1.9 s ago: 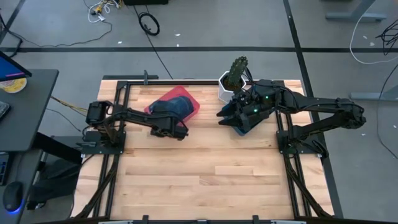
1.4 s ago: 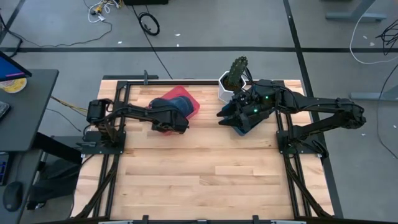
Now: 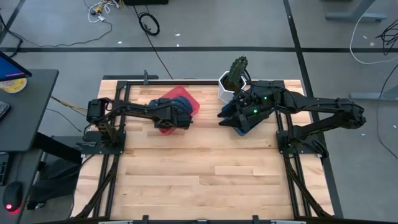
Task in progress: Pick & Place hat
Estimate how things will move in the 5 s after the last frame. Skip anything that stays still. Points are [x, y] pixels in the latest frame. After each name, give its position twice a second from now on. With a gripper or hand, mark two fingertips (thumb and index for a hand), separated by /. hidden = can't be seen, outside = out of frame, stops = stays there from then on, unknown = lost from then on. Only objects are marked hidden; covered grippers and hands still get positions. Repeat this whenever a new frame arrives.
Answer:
robot's left gripper: [157, 108]/[167, 109] [158, 104]/[169, 107] [157, 105]/[168, 110] [154, 107]/[166, 109] [159, 93]/[172, 97] [188, 116]/[197, 122] [207, 130]/[207, 130] [183, 114]/[183, 114] [158, 112]/[158, 112] [144, 108]/[144, 108] [138, 105]/[138, 105]

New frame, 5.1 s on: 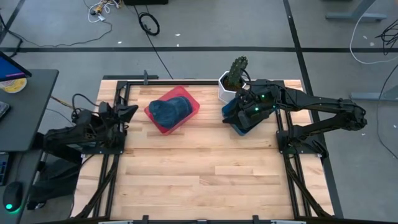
robot's left gripper: [138, 106]/[138, 106] [143, 110]/[143, 110] [154, 118]/[154, 118] [156, 127]/[156, 127] stops
robot's right gripper: [223, 122]/[224, 116] [223, 121]/[224, 116] [224, 122]/[225, 117] [224, 123]/[225, 116] [231, 125]/[231, 124] [247, 125]/[246, 125] [253, 117]/[253, 117] [273, 112]/[273, 112] [264, 116]/[264, 116] [264, 111]/[264, 111] [259, 115]/[259, 115]

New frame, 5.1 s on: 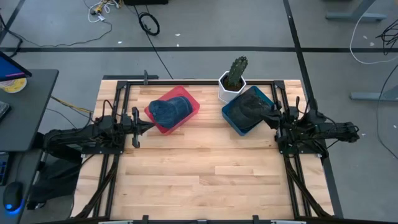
robot's right gripper: [259, 115]/[259, 115] [256, 117]/[256, 117] [254, 118]/[254, 118] [251, 122]/[251, 121] [250, 126]/[250, 126] [249, 131]/[249, 131] stops

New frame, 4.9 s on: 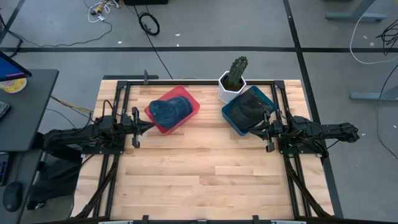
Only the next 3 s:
human hand: outside outside [0, 205]/[10, 195] [0, 204]/[6, 194] [0, 203]/[2, 194] stops

